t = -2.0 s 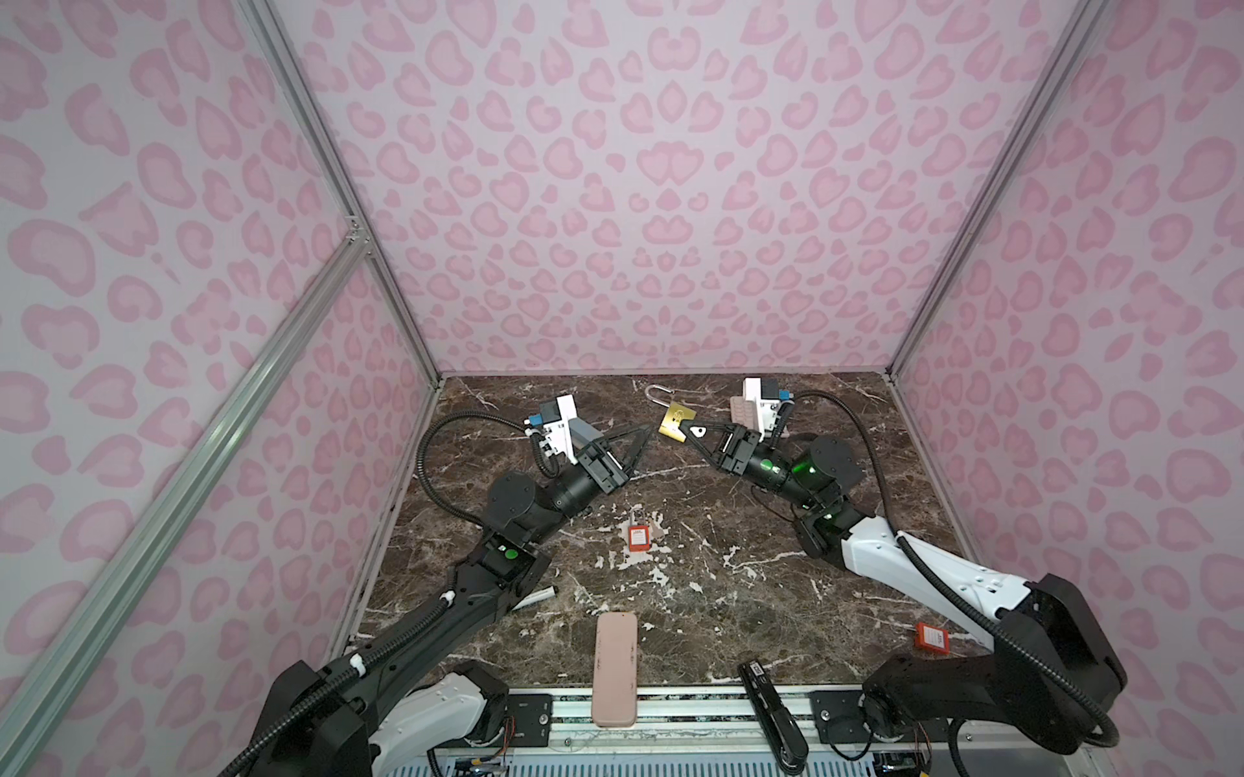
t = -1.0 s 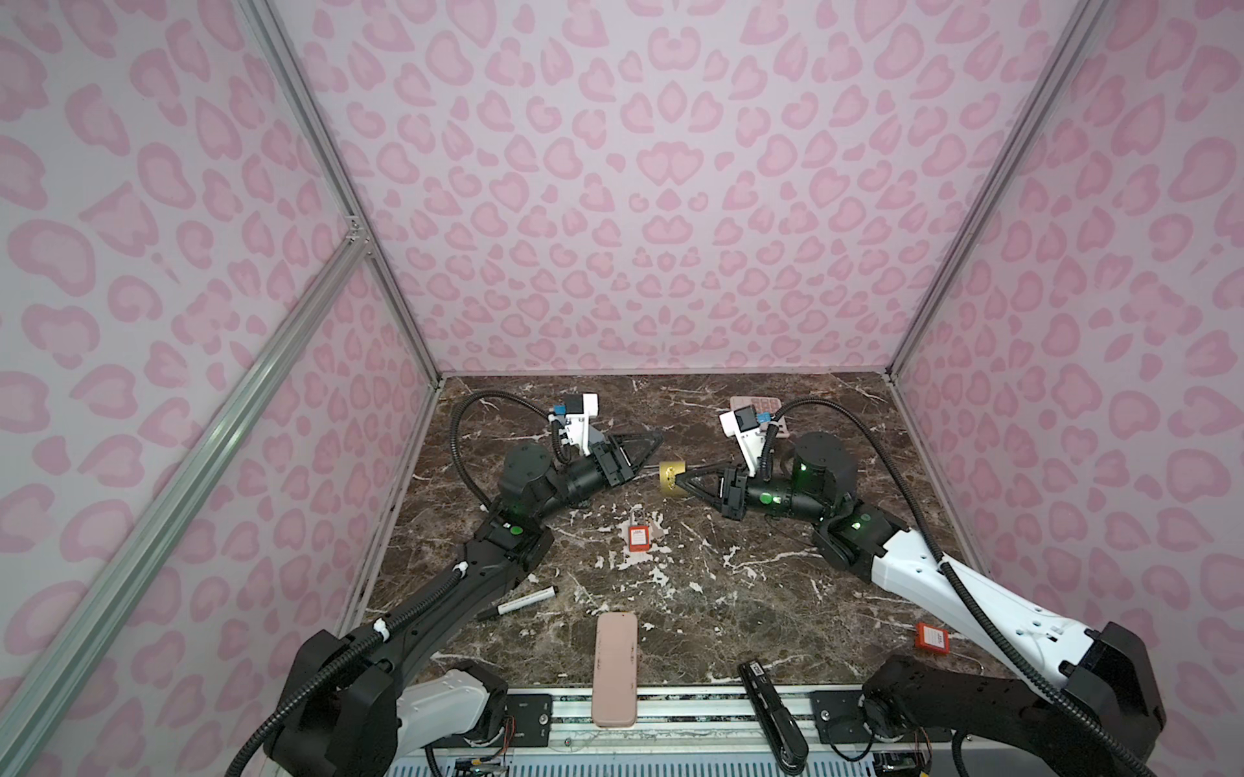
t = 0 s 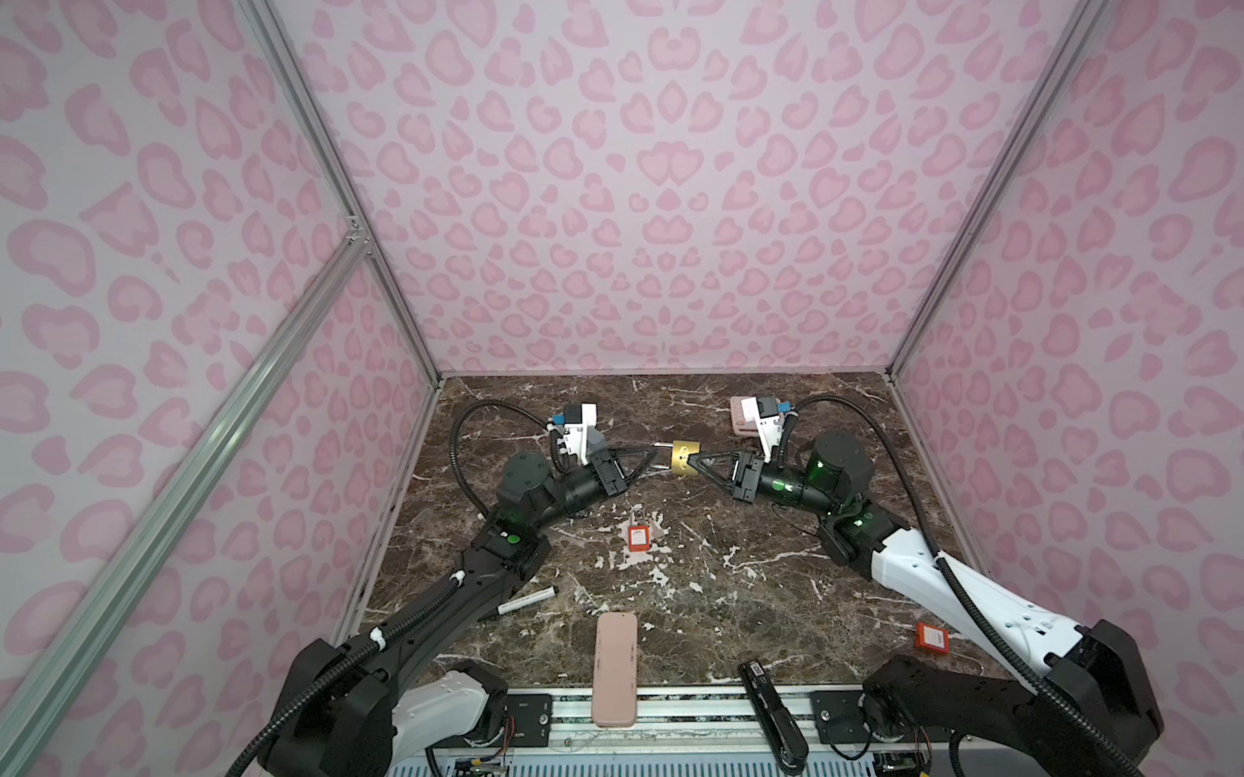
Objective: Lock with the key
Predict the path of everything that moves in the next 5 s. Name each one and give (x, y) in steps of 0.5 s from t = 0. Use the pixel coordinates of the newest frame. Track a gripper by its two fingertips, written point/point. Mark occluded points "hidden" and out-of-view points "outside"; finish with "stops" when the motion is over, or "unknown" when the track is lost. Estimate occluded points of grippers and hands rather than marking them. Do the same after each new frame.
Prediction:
brass padlock: (680, 458) (674, 449) (669, 437) (664, 428) (658, 431) (657, 449) (657, 453) (657, 455) (657, 455) (654, 457) (653, 466)
robot's right gripper: (689, 458)/(691, 458) (683, 451)/(683, 451) (674, 430)/(674, 430) (673, 429)/(673, 429) (670, 433)/(669, 434) (674, 445)/(672, 446) (675, 447)/(674, 447) (677, 448)/(676, 449) (680, 448)/(679, 448) (688, 447)/(688, 447) (711, 446)/(711, 446)

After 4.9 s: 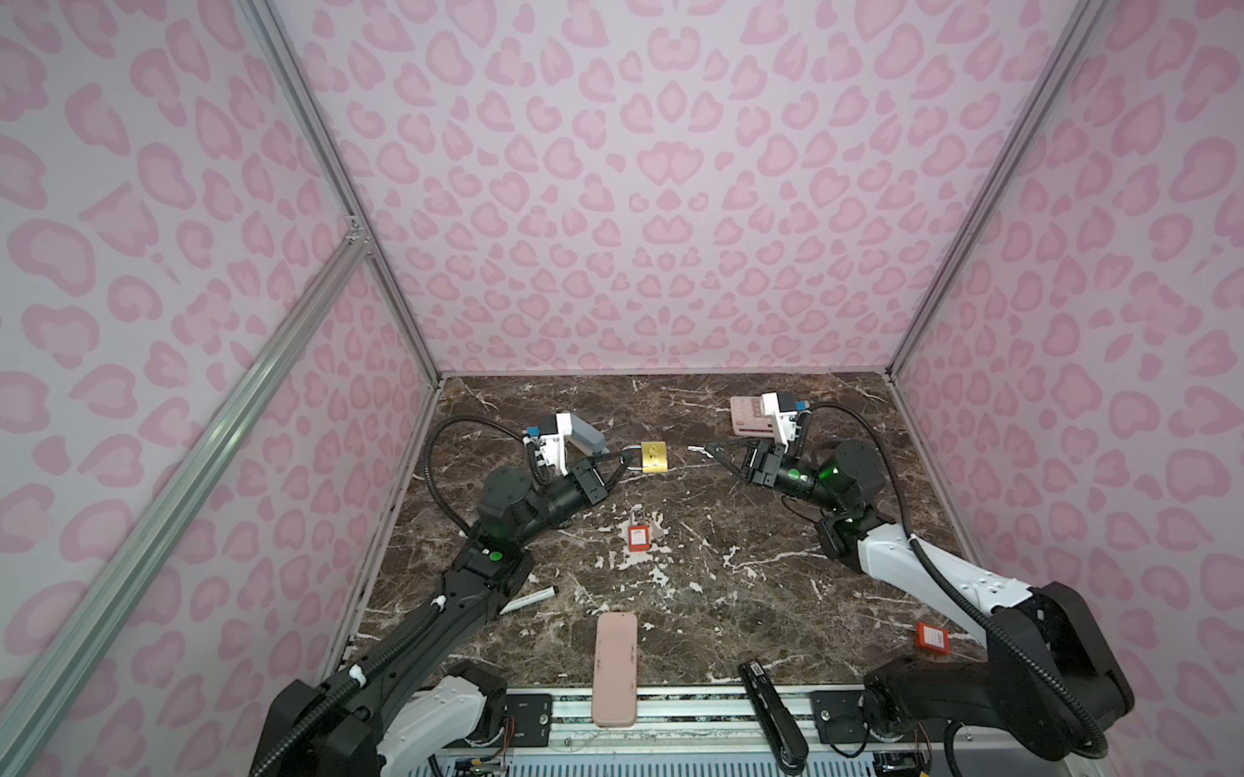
brass padlock: (649, 458) (674, 519) (686, 534) stops
small silver key: (700, 451) (719, 460) (733, 476) (734, 478) (738, 476) (755, 474) (783, 478) (792, 482) (791, 484) (789, 489) (758, 513)
robot's left gripper: (630, 454)/(631, 454) (663, 508)/(665, 507) (679, 521)/(681, 521) (678, 521)/(682, 521) (674, 516)/(687, 514) (682, 501)/(699, 500) (709, 515)/(727, 515) (708, 525)/(728, 526) (709, 532)/(729, 532) (712, 523)/(732, 524) (698, 514)/(719, 513)
robot's right gripper: (707, 445)/(707, 445) (727, 457)/(727, 457) (739, 474)/(739, 474) (741, 476)/(741, 476) (743, 476)/(744, 476) (762, 473)/(762, 473) (797, 479)/(797, 479) (800, 484)/(800, 485) (800, 486)/(800, 486) (798, 491)/(799, 492) (760, 518)/(761, 519)

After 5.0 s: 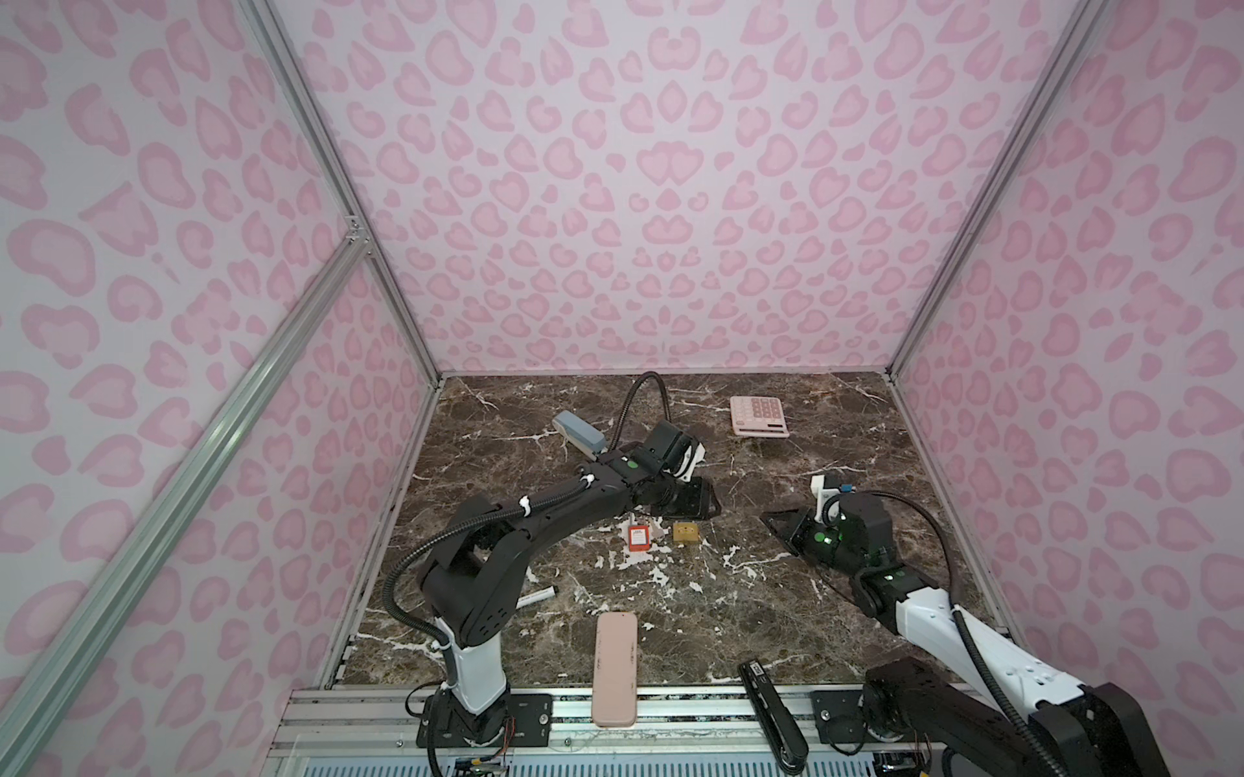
robot's left gripper: (700, 512)/(721, 512) (678, 527)/(699, 527) (670, 537)/(691, 537) (671, 536)/(692, 536) (668, 536)/(690, 536) (668, 537)/(689, 536) (671, 537)/(693, 537) (684, 531)/(706, 530) (699, 527)/(721, 527) stops
robot's right gripper: (762, 516)/(762, 517) (738, 526)/(738, 527) (722, 525)/(723, 526) (709, 518)/(726, 534) (711, 522)/(727, 536) (700, 523)/(712, 537) (729, 508)/(744, 525) (849, 510)/(867, 542) (949, 578)/(955, 615) (950, 595)/(952, 639) (939, 613)/(940, 660)

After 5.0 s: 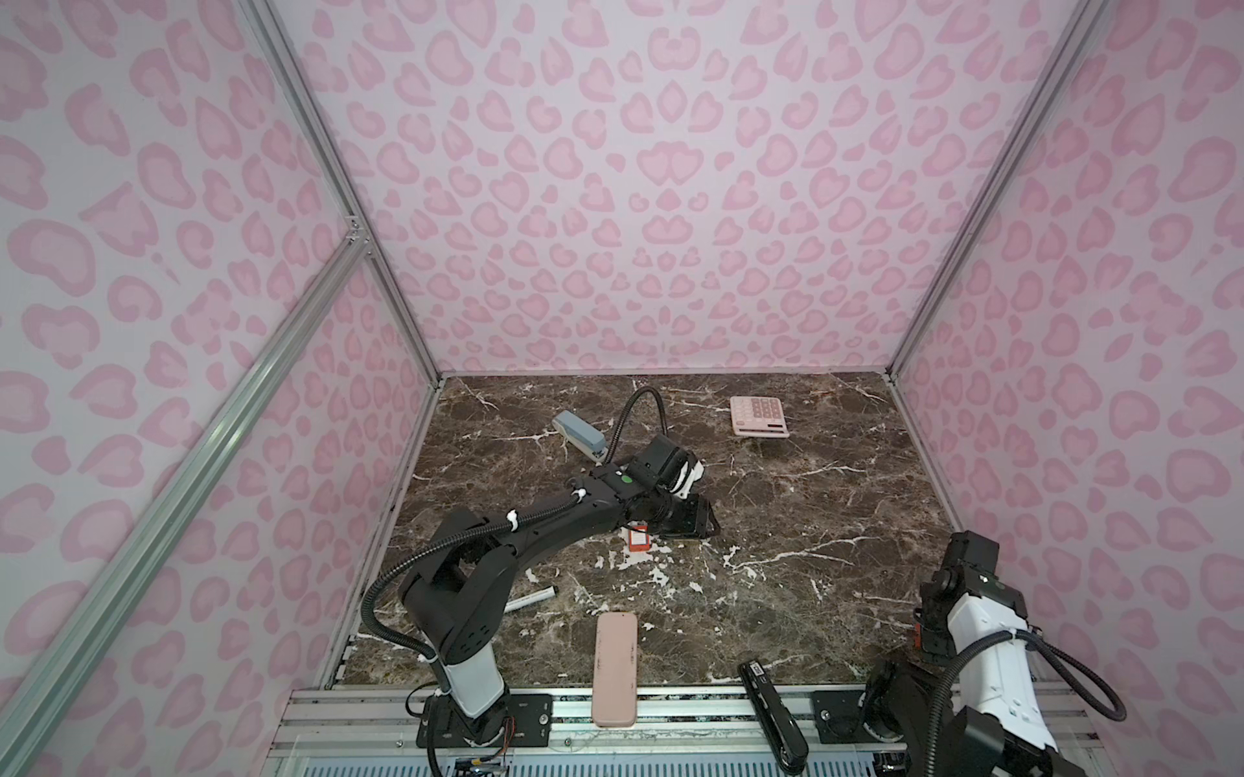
red padlock: (931, 635) (931, 635) hidden (892, 587) (795, 540) (746, 529) hidden hidden (711, 524) (703, 531) (699, 532)
robot's left gripper: (699, 532)/(720, 532) (699, 532)/(720, 532) (698, 533)/(720, 533) (698, 530)/(719, 529) (667, 521)/(688, 518) (643, 524)/(663, 521) (643, 524)/(664, 521) (651, 523)/(671, 518) (677, 522)/(695, 515) (690, 520)/(703, 515) (698, 517)/(705, 514)
robot's right gripper: (939, 613)/(940, 660) (934, 614)/(936, 658) (933, 626)/(935, 656) (912, 593)/(916, 612) (782, 520)/(798, 527) (732, 539)/(754, 535) (736, 547)/(759, 540) (734, 535)/(749, 531) (704, 537)/(717, 529) (692, 536)/(705, 527) (691, 535)/(707, 525)

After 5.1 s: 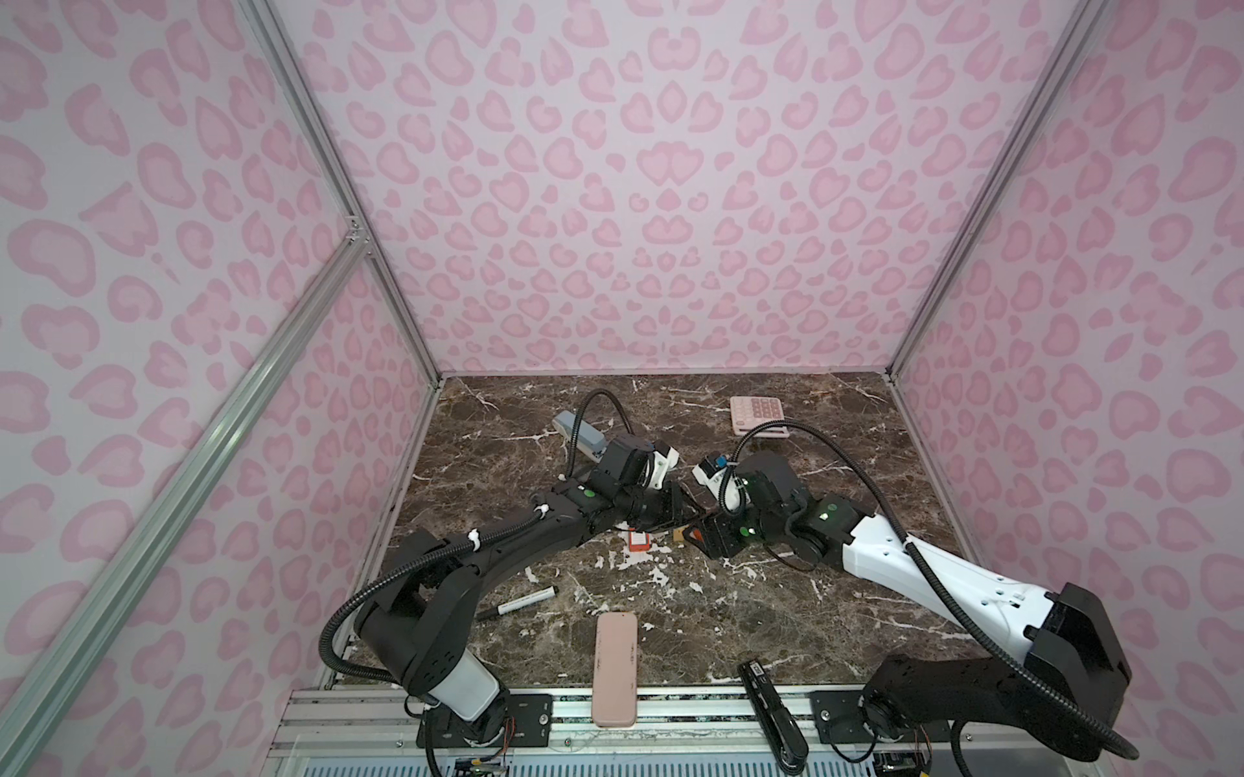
red padlock: (698, 532) (684, 492) (665, 461) (649, 455) (645, 456) (645, 455) (650, 451) (652, 457) stops
small silver key: hidden (701, 510) (684, 478) (669, 472) (665, 472) hidden hidden hidden hidden hidden hidden
robot's left gripper: (697, 516)/(704, 513) (680, 479)/(687, 477) (650, 453)/(656, 450) (641, 448)/(647, 445) (638, 450)/(644, 446) (638, 448)/(644, 445) (631, 449)/(646, 441) (607, 447)/(623, 437) (606, 440)/(623, 430) (609, 442)/(618, 437) (615, 441)/(615, 441)
robot's right gripper: (685, 534)/(711, 517) (729, 484)/(753, 482) (710, 457)/(717, 465) (668, 451)/(665, 464) (657, 447)/(646, 461) (652, 453)/(647, 459) (655, 453)/(652, 456) (660, 456)/(657, 460) stops

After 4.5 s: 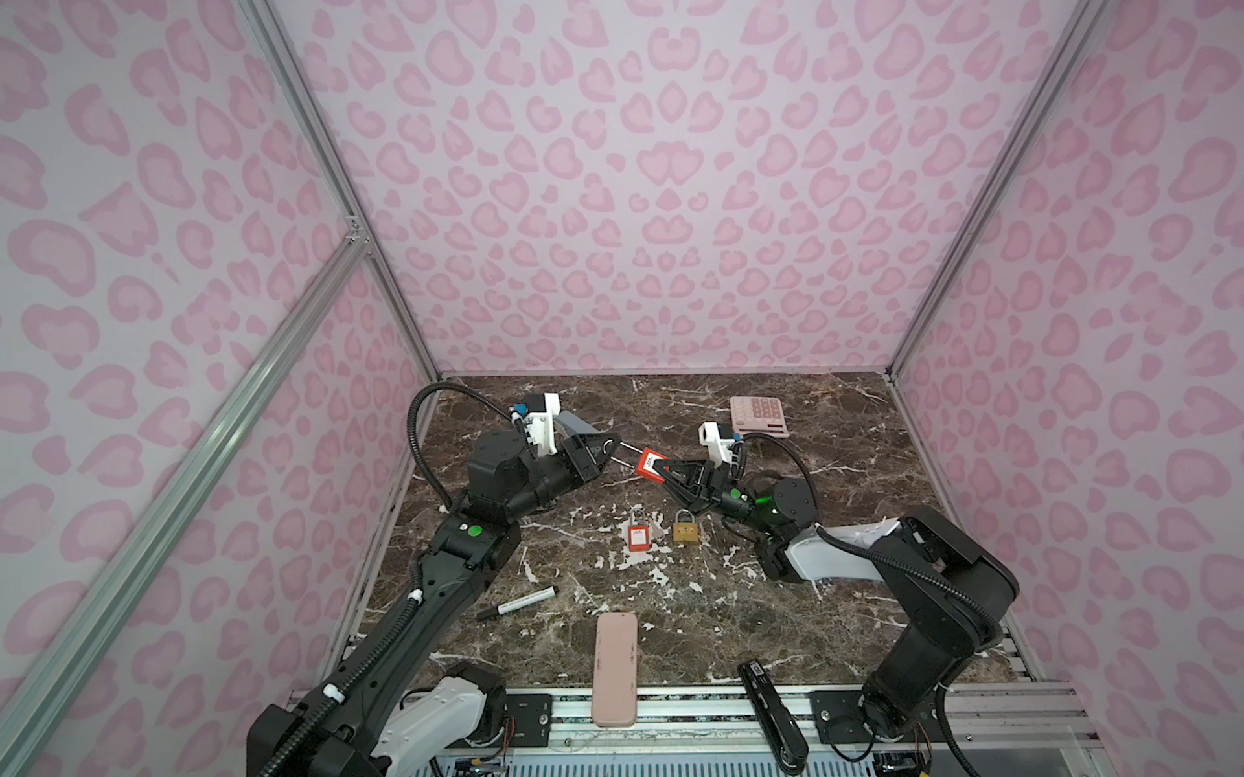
robot's left gripper: (609, 442)/(619, 437) (614, 442)/(615, 441) (615, 438)/(616, 438) (618, 444)/(625, 441) (632, 457)/(642, 451) (644, 453)/(647, 451) (642, 453)/(647, 450) (642, 452)/(647, 449) (642, 451)/(647, 449) (640, 453)/(645, 450) (634, 459)/(638, 455)

